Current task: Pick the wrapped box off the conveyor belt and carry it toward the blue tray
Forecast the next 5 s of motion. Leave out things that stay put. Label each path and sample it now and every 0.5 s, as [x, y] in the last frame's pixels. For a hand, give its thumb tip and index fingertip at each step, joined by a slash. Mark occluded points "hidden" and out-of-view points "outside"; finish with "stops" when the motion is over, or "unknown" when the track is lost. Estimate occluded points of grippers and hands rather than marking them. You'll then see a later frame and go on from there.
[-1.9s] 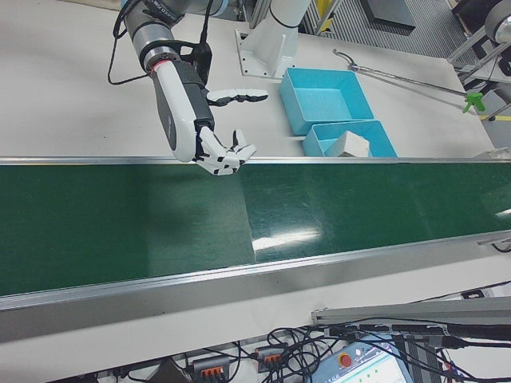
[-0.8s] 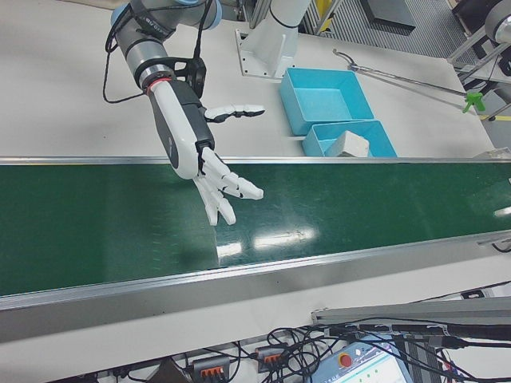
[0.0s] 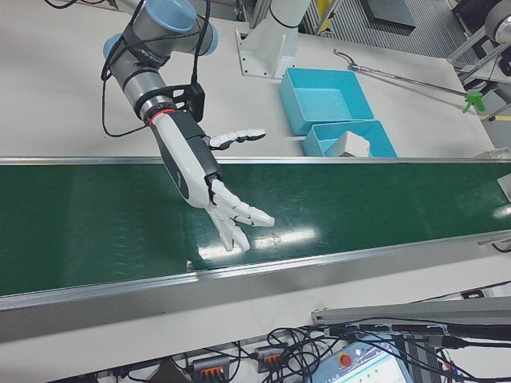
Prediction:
plastic-wrapped white box: [508, 186] [506, 185] [504, 183] [502, 183] [499, 182] [494, 181] [489, 181] [484, 180] [477, 180] [470, 180] [460, 181]
white five-fingered robot hand: [266, 132]/[274, 223] [282, 130]/[294, 230] [287, 131]/[298, 231] [290, 133]/[299, 230] [292, 133]/[301, 227] [292, 132]/[302, 226] [292, 131]/[302, 225] [292, 132]/[302, 224] [293, 133]/[303, 223] [295, 135]/[304, 222] [299, 134]/[309, 221]

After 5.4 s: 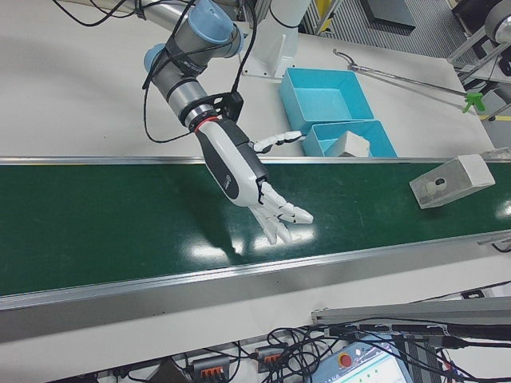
plastic-wrapped white box: [452, 181] [442, 181] [432, 181] [423, 182] [413, 182] [404, 183] [392, 183] [379, 183] [367, 184] [356, 184] [344, 184]
white five-fingered robot hand: [302, 134]/[313, 219] [311, 138]/[324, 214] [317, 139]/[331, 212] [317, 136]/[331, 215] [318, 133]/[331, 218] [318, 132]/[331, 216] [319, 135]/[332, 216] [320, 138]/[332, 216] [321, 140]/[333, 216] [320, 142]/[332, 218] [320, 144]/[330, 219]

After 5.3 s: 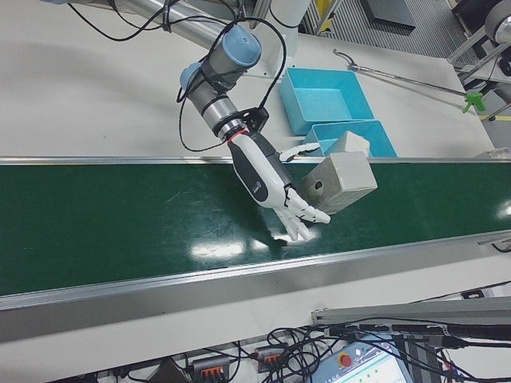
plastic-wrapped white box: [339, 184] [353, 159] [368, 135] [381, 111] [379, 94] [377, 80] [369, 85] [362, 90] [352, 94] [323, 88] [308, 85]
white five-fingered robot hand: [319, 145]/[330, 220] [338, 126]/[351, 193] [357, 108]/[371, 166] [373, 89]/[388, 140] [371, 75]/[385, 121] [370, 63]/[383, 105] [371, 66]/[389, 111] [372, 69]/[395, 116] [374, 71]/[403, 120] [390, 68]/[424, 116] [398, 66]/[435, 113]

